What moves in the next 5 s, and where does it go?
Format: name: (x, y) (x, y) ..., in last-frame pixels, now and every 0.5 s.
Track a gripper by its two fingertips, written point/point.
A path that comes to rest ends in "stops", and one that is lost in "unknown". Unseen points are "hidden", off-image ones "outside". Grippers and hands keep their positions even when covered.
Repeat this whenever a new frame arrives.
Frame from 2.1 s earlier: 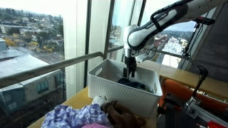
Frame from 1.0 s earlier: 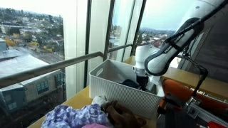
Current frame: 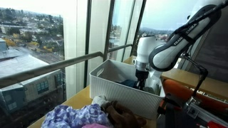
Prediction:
dark teal garment: (130, 88) (126, 81) (120, 66) (116, 42) (104, 34) (94, 70) (89, 101) (86, 110) (81, 116) (79, 116) (82, 114)
gripper: (139, 93)/(139, 93) (132, 78)/(132, 78) (126, 52)/(126, 52) (128, 4)/(128, 4) outside outside (101, 88)/(101, 88) (103, 102)/(103, 102) (98, 120)/(98, 120) (93, 112)/(90, 115) (101, 73)/(90, 79)

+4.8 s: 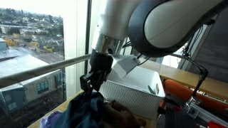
red plush radish with green leaves: (149, 96) (149, 96) (149, 96) (149, 96) (150, 97) (150, 99) (147, 99) (141, 84) (132, 72) (125, 81) (117, 104)
gripper: (96, 90)/(88, 96) (113, 58)/(100, 62) (133, 62)/(124, 66) (147, 74)/(141, 79) (153, 88)/(148, 94) (152, 94)/(148, 100) (148, 95)/(147, 97) (139, 77)/(138, 78) (129, 62)/(128, 62) (118, 65)/(117, 66) (113, 87)/(112, 89)

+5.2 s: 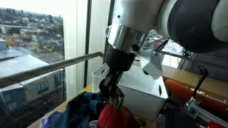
dark teal garment: (82, 113) (75, 117) stops
red plush radish with green leaves: (113, 112) (102, 114) (99, 113) stops
gripper: (107, 95)/(106, 96) (91, 103)/(89, 105) (88, 102)/(87, 104) (91, 88)/(83, 94) (101, 59)/(89, 63) (116, 48)/(107, 50) (136, 11)/(130, 4) (137, 7)/outside (130, 20)/(124, 15) (110, 66)/(102, 74) (99, 105)/outside

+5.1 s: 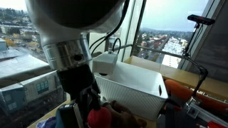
dark teal garment: (76, 116) (76, 118) (76, 119) (76, 115) (77, 111) (80, 98) (87, 69) (100, 49) (114, 40) (121, 39) (120, 45)
red plush radish with green leaves: (98, 113) (98, 119) (98, 122) (100, 107) (102, 93) (105, 69) (112, 26) (120, 0) hidden hidden hidden
gripper: (98, 109)/outside (94, 120)/outside (94, 127)/outside outside (96, 110)/(96, 114) (99, 66)/(99, 68) (104, 23)/(103, 23) outside outside outside outside

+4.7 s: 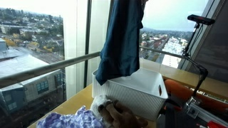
dark teal garment: (122, 40) (119, 47) (115, 54) (112, 66) (111, 73) (112, 77) (116, 80) (116, 81) (116, 81) hidden hidden
red plush radish with green leaves: hidden hidden (130, 29) (124, 48) (122, 61) (125, 71) (133, 86) (133, 87) (133, 87) hidden hidden
gripper: outside (133, 7)/(133, 7) (127, 28)/(126, 28) (120, 48)/(119, 49) (119, 60)/(118, 61) (122, 69)/(121, 70) (120, 67)/(118, 71) (107, 61)/(103, 68) (93, 89)/(89, 106) (86, 115)/outside (90, 127)/outside

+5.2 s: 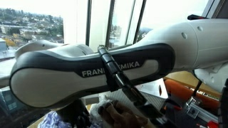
purple checkered garment: (71, 123) (71, 123) (69, 119) (72, 108) (79, 83) (93, 55) (111, 44) (123, 42) (127, 46) (134, 41) (145, 34)
pink cloth: hidden hidden (93, 125) (92, 108) (95, 68) (113, 25) (132, 15) (142, 16) (146, 21) (153, 15) (166, 7)
brown plush toy: (121, 116) (121, 116) (121, 114) (123, 112) stops
whitish fuzzy cloth: (100, 108) (100, 108) (101, 104) hidden hidden (109, 111) stops
gripper: outside outside (89, 122)/(89, 127) (87, 92)/(87, 95) (93, 46)/(93, 48) (114, 1)/(114, 1) outside outside (143, 5)/(143, 5) outside outside

